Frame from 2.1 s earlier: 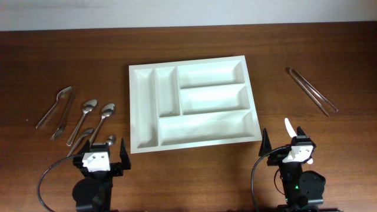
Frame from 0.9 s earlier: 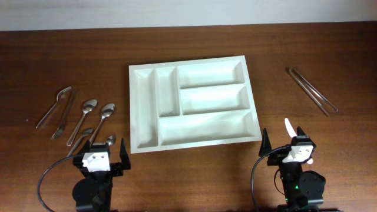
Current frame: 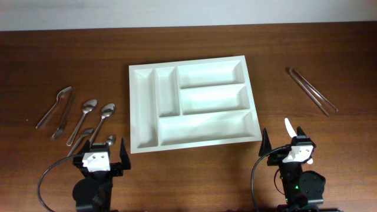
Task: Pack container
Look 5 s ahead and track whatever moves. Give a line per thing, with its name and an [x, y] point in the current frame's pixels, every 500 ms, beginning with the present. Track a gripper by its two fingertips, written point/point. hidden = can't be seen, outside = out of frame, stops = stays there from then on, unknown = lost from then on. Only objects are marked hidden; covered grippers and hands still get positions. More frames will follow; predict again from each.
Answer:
large metal spoon: [100, 125] [100, 125] [100, 125] [100, 125] [100, 125] [100, 125] [100, 125] [100, 121] [98, 107] [125, 81] [180, 52]
robot's left gripper: [89, 141]/[121, 139] [89, 141]/[121, 139] [88, 139]/[120, 136] [65, 97]/[103, 98] [77, 83]/[109, 90] [97, 107]/[113, 113] [90, 111]/[106, 115] [101, 118]/[106, 119] [104, 117]/[104, 118] [116, 66]/[116, 66] [193, 43]/[193, 43]

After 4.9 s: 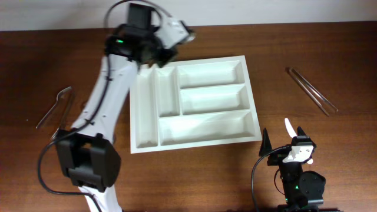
large metal spoon: [169, 51] [207, 57] [208, 85] [214, 96] [217, 100] stops
robot's left gripper: [175, 45]/[175, 45] [211, 53]/[211, 53] [210, 84]/[210, 85] [219, 94]/[219, 94] [213, 90]/[216, 102] [128, 52]/[141, 63] [79, 86]/[93, 91] [83, 106]/[97, 110] [80, 108]/[94, 112] [81, 114]/[95, 118] [88, 117]/[88, 117]

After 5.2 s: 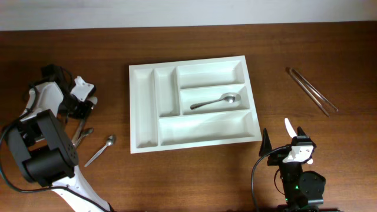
large metal spoon: [84, 120] [116, 56] [156, 77] [197, 98] [210, 104] [216, 107] stops
robot's left gripper: [87, 114]/[87, 114] [119, 48]/[120, 49] [201, 66]/[201, 67] [210, 95]/[210, 96] [215, 91]/[215, 92] [211, 84]/[218, 108] [107, 43]/[133, 65] [54, 94]/[81, 99] [58, 110]/[84, 115] [62, 117]/[78, 120] [63, 118]/[78, 120]

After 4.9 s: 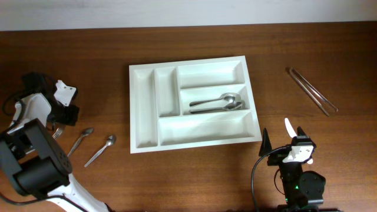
metal fork: [64, 117] [68, 116] [81, 90] [166, 40] [206, 68] [209, 82] stops
metal fork: hidden hidden hidden [54, 107] [54, 107] [54, 107] [54, 107] [54, 107] [54, 107] [62, 95] [72, 81]
robot's left gripper: [62, 117]/[77, 119] [69, 117]/[69, 117] [85, 87]/[85, 87] [169, 38]/[169, 38] [213, 65]/[213, 65] [188, 53]/[198, 74] [60, 60]/[88, 74] [22, 87]/[53, 91] [47, 102]/[71, 106] [59, 105]/[67, 106] [65, 103]/[65, 103]

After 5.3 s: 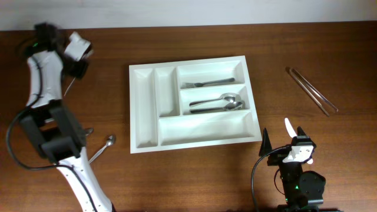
metal fork: [78, 72] [150, 49] [183, 63] [209, 75] stops
robot's left gripper: [83, 70]/[83, 70] [189, 48]/[189, 48] [218, 58]/[218, 58] [207, 54]/[216, 78] [135, 35]/[156, 61] [93, 86]/[120, 98] [93, 122]/[117, 128] [70, 143]/[96, 140] [67, 143]/[93, 139] [66, 133]/[82, 134] [74, 140]/[87, 141]

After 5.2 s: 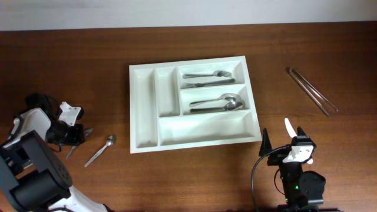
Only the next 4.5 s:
small metal teaspoon: [80, 141] [81, 124] [107, 96] [156, 87] [165, 90] stops
robot's left gripper: [78, 141]/[85, 141] [81, 137]/[81, 137] [103, 85]/[103, 85] [165, 82]/[165, 82] [158, 87]/[177, 85] [108, 100]/[134, 105] [94, 150]/[119, 149] [81, 148]/[106, 147] [93, 153]/[106, 155] [99, 153]/[99, 153]

